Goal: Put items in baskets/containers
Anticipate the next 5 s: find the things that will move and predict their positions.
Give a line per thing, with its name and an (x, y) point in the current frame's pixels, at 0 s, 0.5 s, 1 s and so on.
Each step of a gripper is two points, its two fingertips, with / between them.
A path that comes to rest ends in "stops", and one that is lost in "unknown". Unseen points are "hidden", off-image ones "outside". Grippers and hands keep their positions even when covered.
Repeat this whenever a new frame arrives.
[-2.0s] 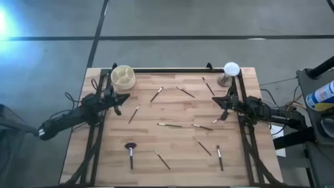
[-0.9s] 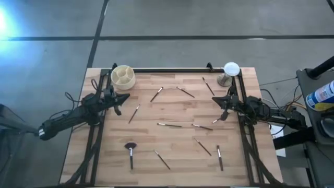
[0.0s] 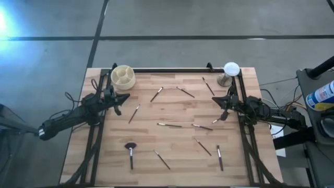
robot's right gripper: (212, 99)/(212, 98) (216, 94)/(216, 94) (212, 95)/(212, 95) (210, 102)/(210, 102) (207, 111)/(208, 109) (213, 110)/(213, 110) (213, 117)/(213, 117) (214, 123)/(214, 121) (214, 124)/(214, 122) (212, 123)/(211, 122) (211, 121)/(211, 121)

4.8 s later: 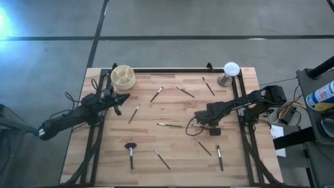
thin makeup brush: (221, 118) (221, 117) hidden hidden (183, 108) (183, 108) (183, 108) (180, 108) (176, 109) (172, 110) (169, 111)
robot's left gripper: (130, 96)/(130, 96) (130, 96)/(130, 96) (130, 96)/(130, 96) (130, 96)/(130, 96) (132, 100)/(132, 100) (136, 107)/(136, 107) (140, 112)/(140, 112) (147, 114)/(147, 115) (152, 116)/(152, 119) (158, 115)/(158, 118) (165, 115)/(165, 119)
robot's right gripper: (211, 123)/(211, 122) (209, 119)/(209, 119) (199, 112)/(199, 112) (189, 109)/(189, 109) (183, 109)/(183, 109) (181, 108)/(181, 108) (181, 107)/(181, 107) (180, 108)/(180, 108) (175, 108)/(175, 108) (168, 110)/(168, 110) (167, 111)/(167, 111)

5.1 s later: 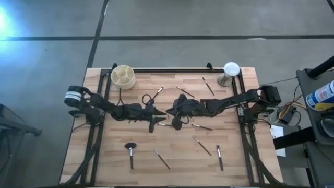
thin makeup brush: (168, 112) (167, 113) (166, 113) (159, 100) hidden hidden hidden hidden hidden (121, 73) (121, 73)
robot's left gripper: (166, 114)/(167, 118) (168, 113)/(169, 116) (168, 114)/(168, 114) (161, 99)/(161, 100) (141, 72)/(141, 73) (128, 60)/(128, 60) (120, 58)/(120, 58) (120, 65)/(121, 65) (121, 68)/(123, 68) (122, 69)/(124, 69) (135, 77)/(136, 78)
robot's right gripper: (166, 111)/(166, 111) (166, 113)/(166, 113) (166, 112)/(166, 112) (175, 111)/(175, 110) (179, 111)/(179, 111) (182, 107)/(182, 107) (183, 109)/(183, 109) stops

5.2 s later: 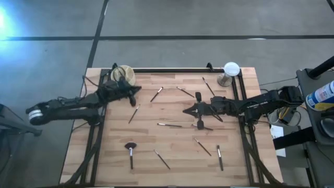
thin makeup brush: (134, 114) (134, 114) (134, 114) (134, 114) (134, 114) (134, 114) (133, 113) hidden (134, 79) (120, 61) (118, 57)
robot's left gripper: (142, 88)/(142, 88) (149, 109)/(149, 109) (151, 113)/(151, 113) (139, 107)/(141, 109) (138, 103)/(140, 105) (139, 105)/(141, 107) (140, 108)/(140, 108) (141, 93)/(141, 93) (132, 76)/(132, 76) (120, 59)/(120, 59) (118, 55)/(118, 55)

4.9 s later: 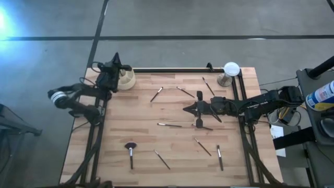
thin makeup brush: (117, 56) (121, 60) (121, 63) (122, 70) stops
thin makeup brush: (202, 127) (202, 127) (202, 127) (202, 127) (202, 127) (202, 127) (202, 127) (202, 127) (202, 128) hidden (187, 111)
robot's left gripper: (118, 54)/(118, 54) (121, 57)/(121, 57) (120, 59)/(122, 59) (122, 61)/(123, 61) (139, 84)/(139, 84) (143, 95)/(143, 95) (147, 102)/(147, 102) (155, 106)/(155, 106) (158, 107)/(158, 107) (158, 107)/(158, 107) (168, 103)/(168, 103)
robot's right gripper: (183, 109)/(183, 109) (183, 109)/(183, 109) (183, 109)/(183, 109) (183, 109)/(183, 109) (183, 109)/(183, 109) (191, 104)/(191, 104) (197, 118)/(197, 118) (195, 125)/(196, 122) (193, 125)/(194, 122) (194, 123)/(194, 123) (189, 116)/(189, 116)

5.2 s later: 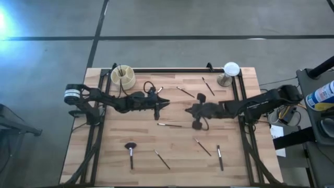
thin makeup brush: (187, 111) (182, 104) (177, 109) (172, 111) (167, 109) (152, 96) (132, 73) (124, 65) (122, 68) (121, 71) hidden
robot's left gripper: (169, 100)/(170, 103) (169, 103)/(169, 107) (172, 108)/(172, 112) (173, 110)/(173, 114) (171, 108)/(171, 109) (150, 91)/(150, 91) (131, 66)/(132, 66) (122, 59)/(122, 59) (121, 64)/(121, 64) (122, 69)/(123, 69) (122, 68)/(124, 68)
robot's right gripper: (185, 111)/(186, 111) (181, 101)/(181, 101) (176, 107)/(176, 107) (169, 110)/(169, 110) (170, 110)/(170, 108) (177, 105)/(177, 103) (179, 103)/(180, 102) stops

